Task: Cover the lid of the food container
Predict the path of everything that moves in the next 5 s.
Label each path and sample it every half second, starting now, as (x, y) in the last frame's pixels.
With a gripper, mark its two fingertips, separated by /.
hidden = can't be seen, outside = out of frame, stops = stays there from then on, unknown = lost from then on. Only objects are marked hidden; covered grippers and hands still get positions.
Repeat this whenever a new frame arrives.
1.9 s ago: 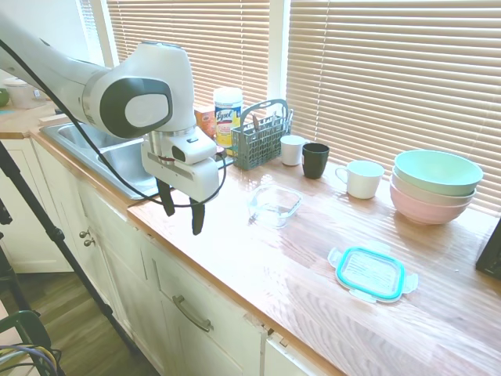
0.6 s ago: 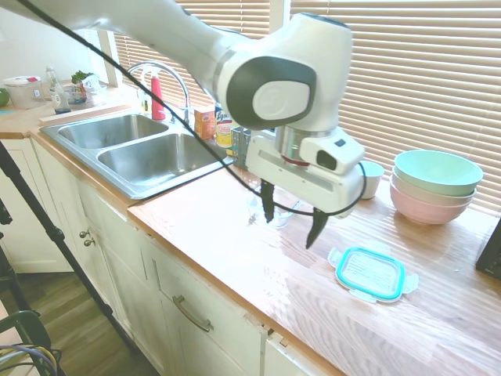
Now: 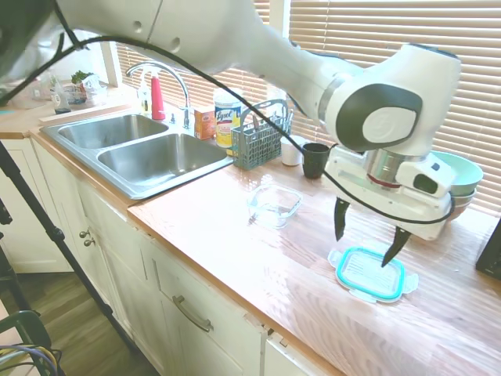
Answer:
clear lid with teal rim: (371, 273) (371, 273) (371, 273) (371, 273) (371, 273) (369, 273) (367, 272) (364, 271) (362, 267) (358, 253) (352, 236)
gripper: (379, 259)/(340, 237) (406, 271)/(366, 248) (424, 286)/(384, 260) (421, 286)/(384, 258) (416, 283)/(381, 256) (412, 281)/(378, 254) (413, 283)/(381, 257) (408, 282)/(391, 268) (398, 276)/(392, 271) (377, 259)/(377, 259) (382, 221)/(382, 221)

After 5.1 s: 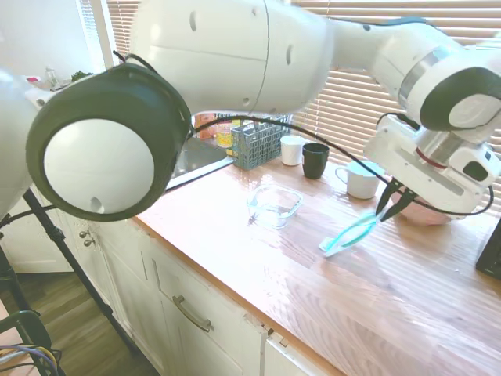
clear lid with teal rim: (352, 234) (349, 209) (333, 196) (317, 197) (309, 199) (304, 196) (301, 194) (297, 191) (295, 187) (287, 188) (277, 189)
gripper: (380, 215)/(380, 215) (361, 180)/(361, 180) (338, 165)/(338, 165) (324, 167)/(324, 167) (314, 169)/(314, 169) (308, 166)/(308, 166) (306, 165)/(306, 165) (299, 161)/(299, 161) (298, 155)/(298, 155) (282, 147)/(282, 147) (264, 159)/(264, 159)

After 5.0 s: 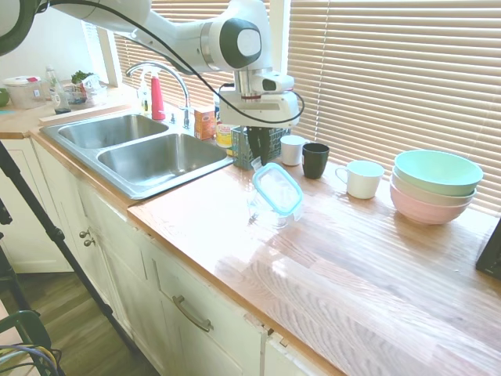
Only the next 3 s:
clear lid with teal rim: (277, 189) (276, 192) (274, 195) (273, 198) (275, 199) stops
gripper: (264, 159)/(264, 159) (253, 170)/(253, 170) (248, 178)/(248, 178) (250, 180)/(250, 180) (251, 180)/(251, 180) (255, 182)/(254, 182) (261, 174)/(249, 174)

